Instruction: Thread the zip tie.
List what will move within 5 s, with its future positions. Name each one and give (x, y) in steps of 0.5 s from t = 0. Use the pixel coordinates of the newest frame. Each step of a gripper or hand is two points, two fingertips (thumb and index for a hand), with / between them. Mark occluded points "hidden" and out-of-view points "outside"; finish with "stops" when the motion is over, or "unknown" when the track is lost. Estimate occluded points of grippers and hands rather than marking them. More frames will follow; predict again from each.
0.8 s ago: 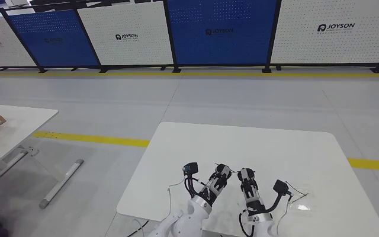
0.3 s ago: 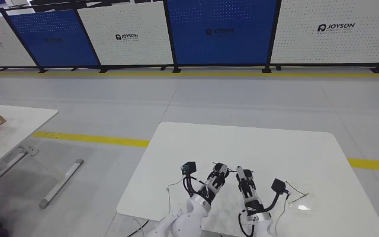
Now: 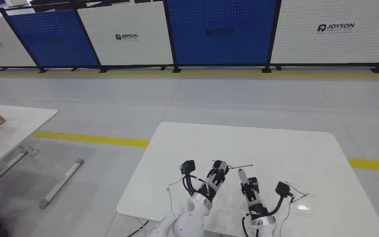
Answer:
black zip tie: (222, 164) (222, 162) (219, 160) (222, 161) (224, 162) (226, 164) (227, 166) (227, 165) (227, 165) (229, 165) (231, 165)
robot's left gripper: (225, 161)/(225, 161) (224, 159)/(225, 159) (221, 157)/(221, 157) (224, 158)/(224, 158) (225, 158)/(226, 158) (228, 161)/(228, 161) (229, 163)/(229, 163) (229, 163)/(229, 163) (229, 162)/(229, 162) (233, 162)/(233, 162) (236, 162)/(236, 161)
robot's right gripper: (240, 170)/(248, 178) (238, 172)/(252, 179) (232, 173)/(254, 177) (229, 172)/(255, 174) (230, 171)/(245, 171) (230, 170)/(240, 170) (231, 170)/(240, 170) (234, 169)/(237, 169) (235, 170)/(235, 170) (233, 171)/(234, 171) (232, 172)/(232, 172)

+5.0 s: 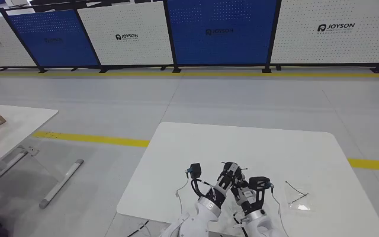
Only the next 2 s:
black zip tie: (231, 165) (232, 166) (222, 164) (215, 162) (215, 163)
black zip tie: (237, 170) (235, 170) (226, 169) (220, 169) (220, 169)
robot's left gripper: (236, 162)/(236, 161) (237, 162)/(237, 162) (227, 158)/(227, 158) (217, 160)/(217, 160) (217, 160)/(217, 160)
robot's right gripper: (232, 172)/(232, 172) (231, 172)/(232, 172) (243, 173)/(262, 174) (300, 178)/(315, 184) (300, 178)/(315, 184)

